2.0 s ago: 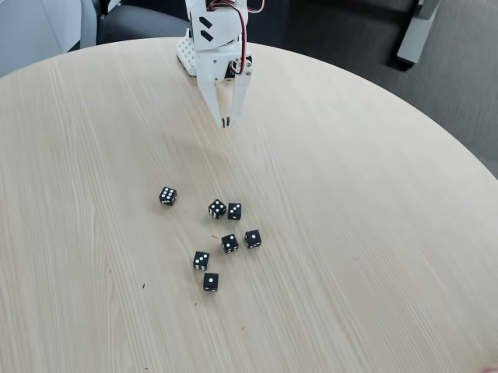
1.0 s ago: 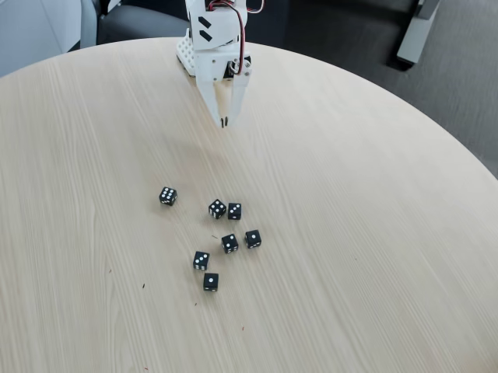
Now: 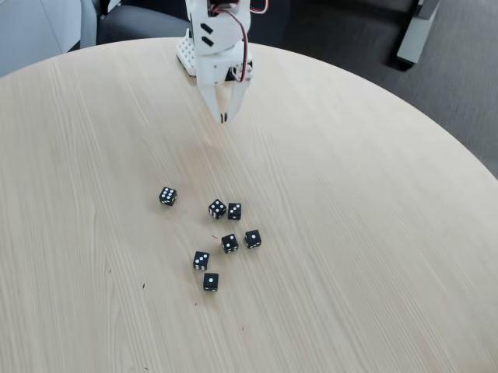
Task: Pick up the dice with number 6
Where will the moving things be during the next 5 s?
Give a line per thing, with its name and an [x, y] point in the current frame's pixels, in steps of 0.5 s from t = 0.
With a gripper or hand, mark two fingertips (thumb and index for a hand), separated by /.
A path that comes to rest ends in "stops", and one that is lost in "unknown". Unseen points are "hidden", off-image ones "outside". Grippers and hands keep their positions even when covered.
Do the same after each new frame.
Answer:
black die showing six: [168, 196] [168, 196] [166, 198] [162, 203] [158, 208] [157, 208] [156, 208] [168, 154] [191, 81] [218, 58] [220, 134]
white robot gripper: [221, 122]/[226, 121] [226, 152]/[232, 152] [213, 174]/[223, 179] [182, 187]/[201, 202] [156, 199]/[182, 223] [155, 200]/[170, 226] [154, 200]/[163, 217] [162, 153]/[179, 163] [180, 85]/[207, 89] [206, 65]/[232, 65] [210, 138]/[232, 135]
human hand: outside outside outside outside [454, 341]/[410, 315] [439, 337]/[416, 307] [436, 339]/[434, 305] outside outside outside outside

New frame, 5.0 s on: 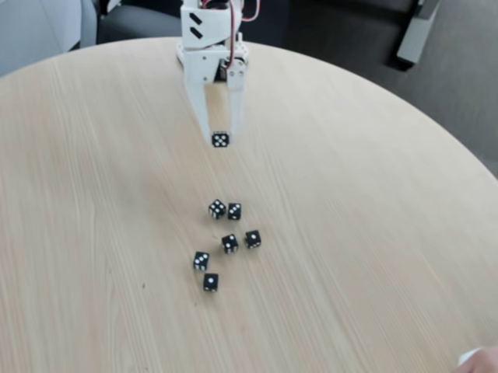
black die showing six: [220, 139] [219, 128] [217, 124] stops
white robot gripper: [210, 143]/[232, 140] [209, 131]/[229, 130] [208, 126]/[226, 126] stops

